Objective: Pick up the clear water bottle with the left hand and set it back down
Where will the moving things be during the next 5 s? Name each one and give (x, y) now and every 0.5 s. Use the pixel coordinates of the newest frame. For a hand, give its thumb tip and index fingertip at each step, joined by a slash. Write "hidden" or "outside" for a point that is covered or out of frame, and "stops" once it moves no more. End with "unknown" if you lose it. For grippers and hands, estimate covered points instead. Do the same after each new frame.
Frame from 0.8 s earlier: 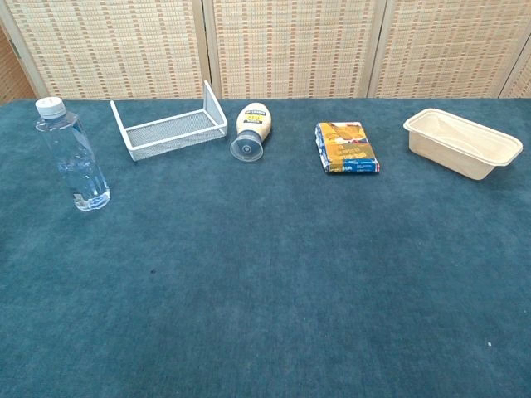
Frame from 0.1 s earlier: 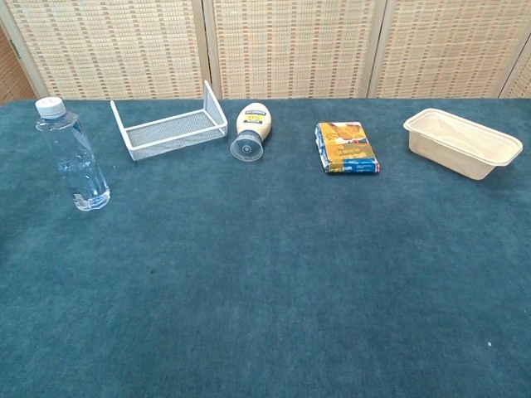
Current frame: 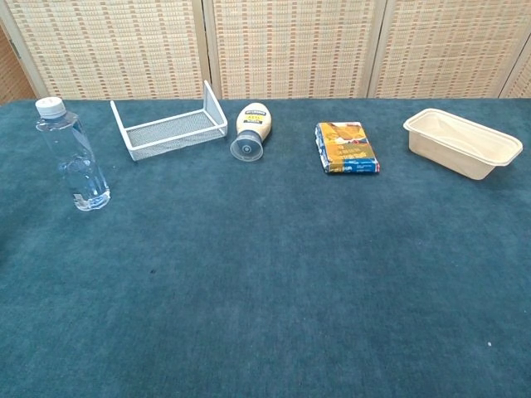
clear water bottle: (74, 158) (74, 158) (78, 156) (78, 153) (75, 155) (85, 157) (88, 150) (57, 115) (57, 94) (70, 91) (15, 100)
left hand: outside (22, 174)/(30, 111) (63, 165)/(54, 110) (78, 158)/(59, 106) (74, 150)/(54, 99) (88, 155)/(71, 110) (92, 146)/(80, 115) (68, 123)/(65, 85) (64, 97)/(61, 61) (63, 76)/(63, 52) (14, 113)/(17, 72)

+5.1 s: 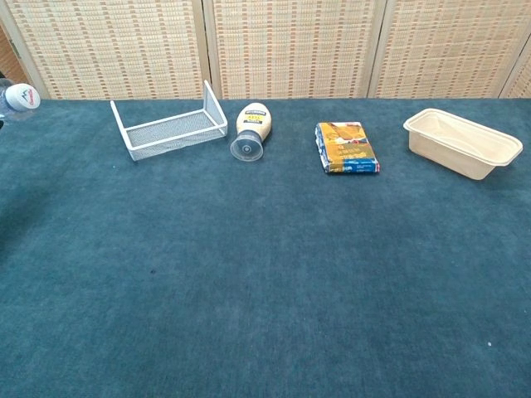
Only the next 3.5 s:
clear water bottle: (2, 102) (60, 91) (57, 104) (47, 101) (52, 113) (79, 156) stops
left hand: (2, 124)/(5, 77) (55, 77)/(60, 61) (55, 93)/(59, 75) (48, 89)/(51, 72) (53, 100)/(55, 86) (77, 148)/(71, 120) (68, 146)/(57, 90) (58, 138)/(51, 75)

